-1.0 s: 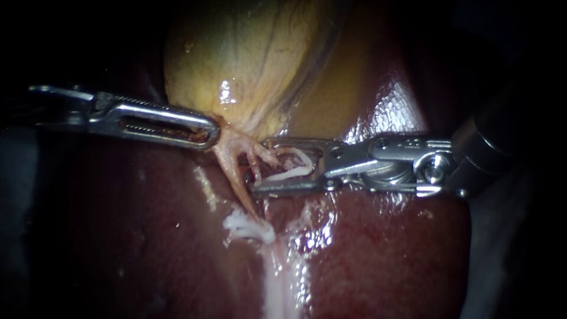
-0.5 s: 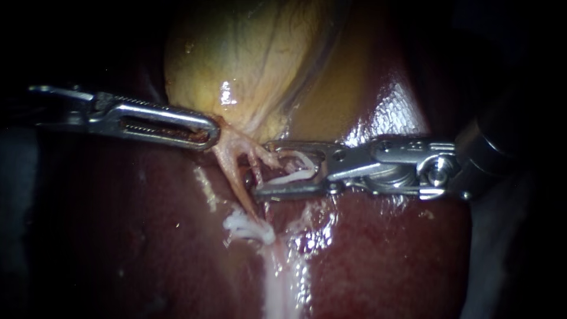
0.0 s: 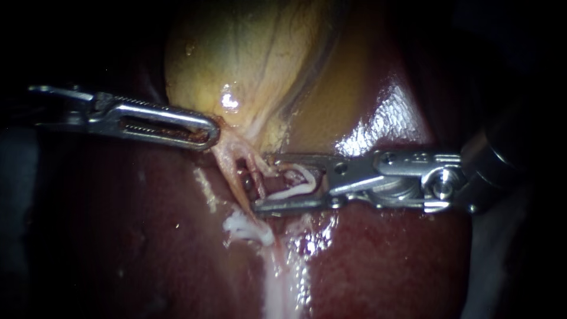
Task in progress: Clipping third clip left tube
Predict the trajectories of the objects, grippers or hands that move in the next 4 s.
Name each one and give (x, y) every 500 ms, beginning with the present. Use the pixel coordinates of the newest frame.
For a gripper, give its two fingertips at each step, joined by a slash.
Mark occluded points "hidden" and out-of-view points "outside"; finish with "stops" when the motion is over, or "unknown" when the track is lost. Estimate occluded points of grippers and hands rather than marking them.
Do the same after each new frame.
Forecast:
white surgical clip: (291, 181) (298, 189) (299, 198) (286, 198) (270, 194) (249, 189) (223, 189) (217, 188) (212, 185)
right gripper: (264, 159)/(254, 209) (270, 167)/(260, 216) (272, 177)/(260, 228) (259, 178)/(246, 229) (245, 174)/(229, 224) (227, 169)/(208, 219) (199, 167)/(183, 220) (192, 168)/(178, 218) (186, 169)/(174, 213)

